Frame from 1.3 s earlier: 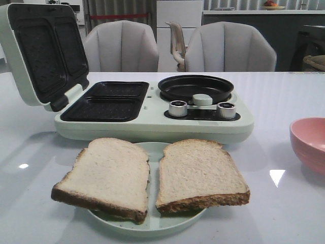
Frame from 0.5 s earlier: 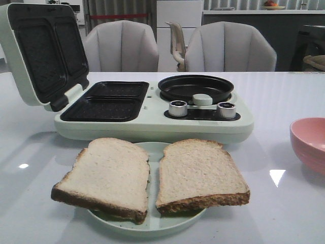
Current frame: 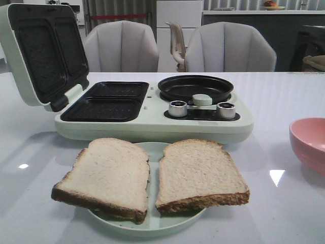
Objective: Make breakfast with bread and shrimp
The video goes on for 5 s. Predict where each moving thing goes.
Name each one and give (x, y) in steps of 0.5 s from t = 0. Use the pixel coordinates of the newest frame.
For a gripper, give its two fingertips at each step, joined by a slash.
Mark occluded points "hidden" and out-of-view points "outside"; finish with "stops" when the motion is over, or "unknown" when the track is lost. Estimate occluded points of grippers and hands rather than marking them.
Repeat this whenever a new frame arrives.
pale bread slice: (105, 179) (105, 179) (105, 179) (105, 179) (105, 179) (105, 179) (106, 134) (108, 88) (114, 62) (122, 68) (115, 82)
robot's left gripper: outside outside outside outside (23, 143)/(5, 204) (85, 161)/(73, 204) (68, 169)/(64, 184) (42, 62)/(42, 77) (75, 24)/(77, 35) (98, 54)/(99, 61) (100, 56)/(103, 75)

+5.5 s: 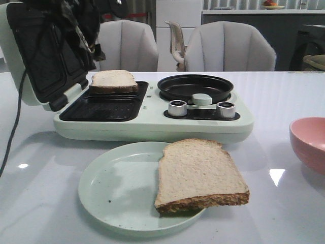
brown bread slice: (201, 176) (201, 176) (201, 176) (201, 176) (199, 177) (177, 146) (140, 89) (114, 64) (107, 91) (104, 103) (104, 103)
robot's left gripper: (82, 14)/(91, 37) outside outside outside stops
robot's right gripper: outside outside outside (244, 130)/(280, 149) (209, 166)/(240, 180) (214, 155)/(227, 162) (167, 26)/(180, 37) (114, 62)/(124, 70) (104, 80)/(123, 95) (162, 43)/(187, 50) (262, 41)/(296, 42)

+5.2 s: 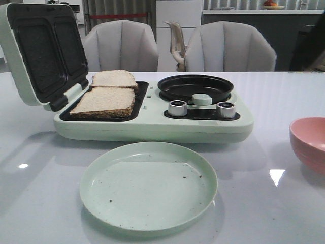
mint green sandwich maker lid: (44, 55) (44, 55) (44, 55) (45, 55) (59, 62) (105, 91) stops
robot's left gripper: outside outside outside outside (19, 18)/(23, 14) (39, 3)/outside (5, 11)/(11, 9) outside outside outside outside
robot's right gripper: (307, 53)/outside outside outside outside outside outside outside outside outside outside outside

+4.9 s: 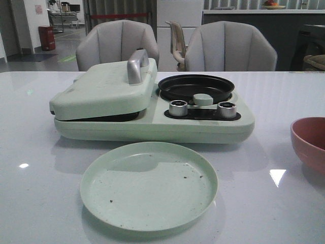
pink bowl: (319, 145) (312, 135) (282, 41) (234, 21) (216, 29) (214, 29) (244, 20) (307, 82) (316, 131) (317, 139) (317, 140)
shrimp: hidden (313, 141) (269, 57) (227, 42) (209, 53) (186, 80) (179, 91) stops
shrimp: hidden (321, 140) (281, 59) (237, 42) (215, 54) (209, 83) (207, 95) stops
robot's right gripper: outside outside (307, 8)/(316, 2) outside (217, 4)/outside outside outside outside outside outside outside

